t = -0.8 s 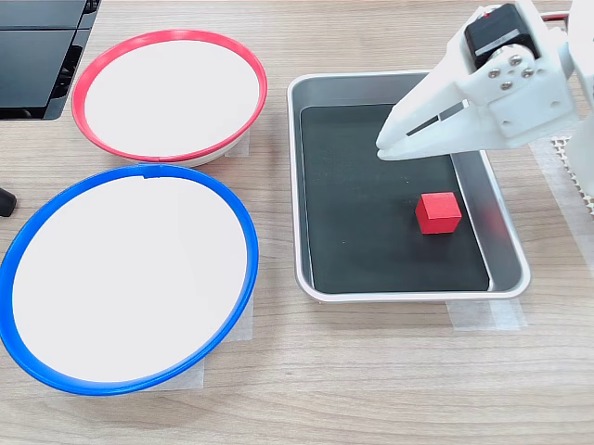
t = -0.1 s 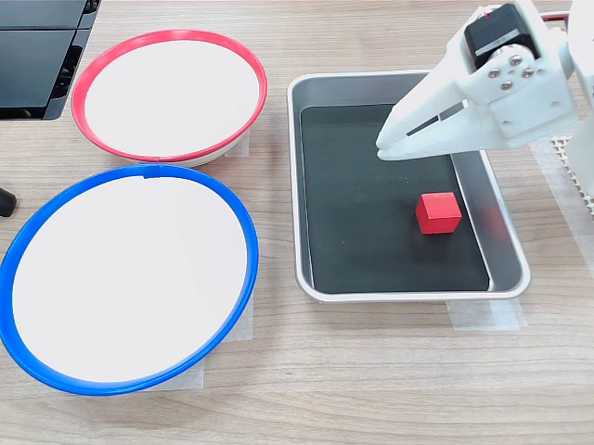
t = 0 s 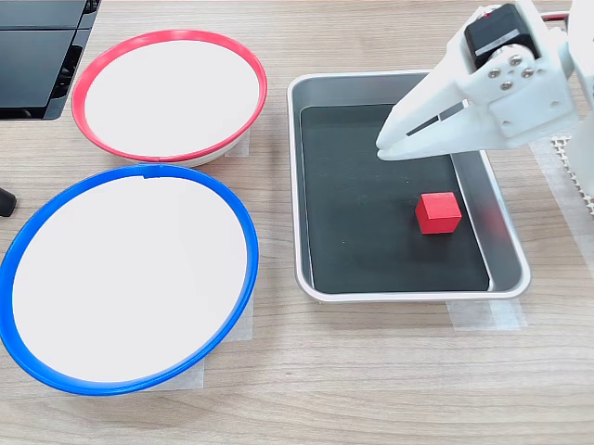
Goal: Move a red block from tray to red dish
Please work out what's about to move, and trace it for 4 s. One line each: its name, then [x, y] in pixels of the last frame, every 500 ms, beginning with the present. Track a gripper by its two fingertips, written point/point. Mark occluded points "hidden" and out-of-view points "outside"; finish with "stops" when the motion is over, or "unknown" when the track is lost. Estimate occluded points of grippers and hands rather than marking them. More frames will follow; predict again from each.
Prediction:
red block: [438, 213] [438, 213] [438, 213] [438, 213] [400, 200] [268, 122] [188, 86] [173, 102] [159, 119]
white robot gripper: [380, 155]/[378, 145] [390, 158]/[388, 148] [406, 149]/[408, 140] [429, 211]/[421, 173] [395, 224]/[392, 181] [253, 133]/[262, 108] [218, 96]/[227, 79] [285, 119]/[289, 105] [353, 143]/[352, 131]

